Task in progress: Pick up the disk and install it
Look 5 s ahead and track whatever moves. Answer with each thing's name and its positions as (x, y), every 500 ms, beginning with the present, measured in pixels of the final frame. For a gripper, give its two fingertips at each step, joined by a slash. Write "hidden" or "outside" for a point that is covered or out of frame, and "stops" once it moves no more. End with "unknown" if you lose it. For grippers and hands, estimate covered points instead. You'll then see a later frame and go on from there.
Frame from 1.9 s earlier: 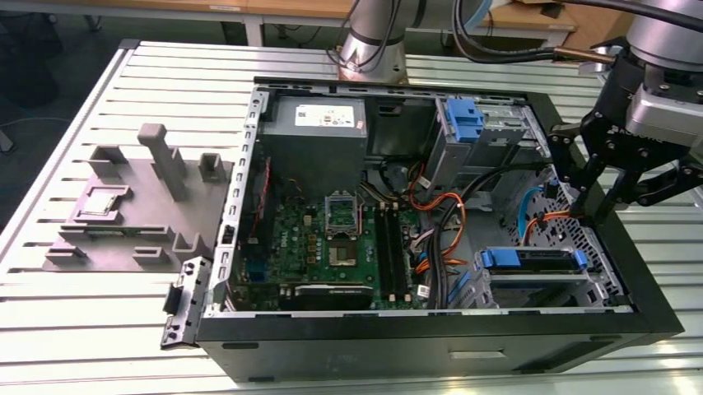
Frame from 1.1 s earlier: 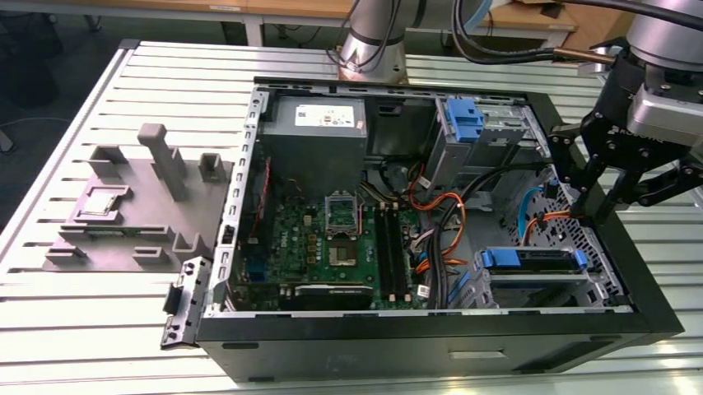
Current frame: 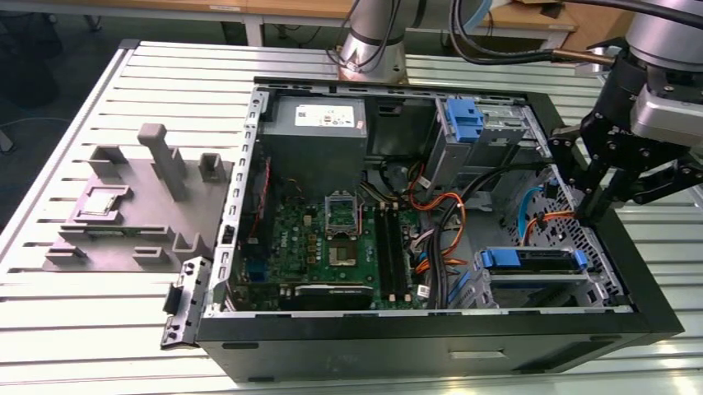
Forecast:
gripper: (581, 214)/(595, 218) (582, 213)/(595, 217) (579, 213)/(593, 217) (579, 213)/(593, 217) (582, 214)/(590, 216) (583, 213)/(591, 214) (580, 213)/(587, 214) (579, 213)/(586, 215) (577, 215)/(584, 217) stops

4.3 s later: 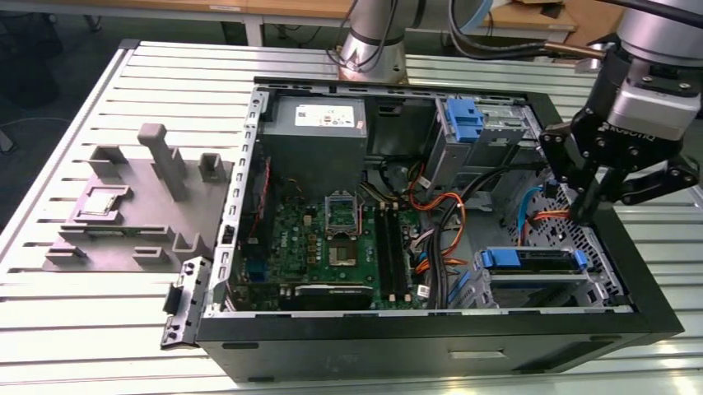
orange power cable with black connector: (551, 218) (549, 219) (547, 220) (545, 221) (543, 222) (541, 222) stops
gripper: (576, 215)/(583, 218) (574, 216)/(580, 219) (571, 217)/(578, 221) (568, 218)/(575, 222) (566, 219)/(572, 223) (564, 219)/(570, 223) (560, 220)/(566, 224) (557, 221)/(561, 225) (557, 225)/(562, 229) stops

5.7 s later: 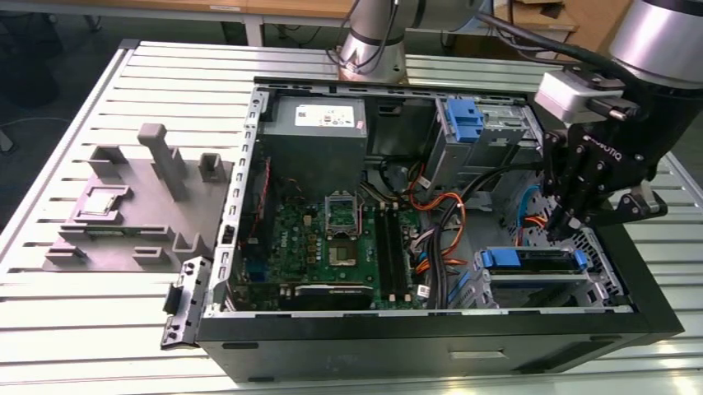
gripper: (556, 230)/(561, 234) (556, 229)/(560, 234) (554, 229)/(558, 234) (555, 231)/(559, 236) (557, 238)/(561, 243) stops

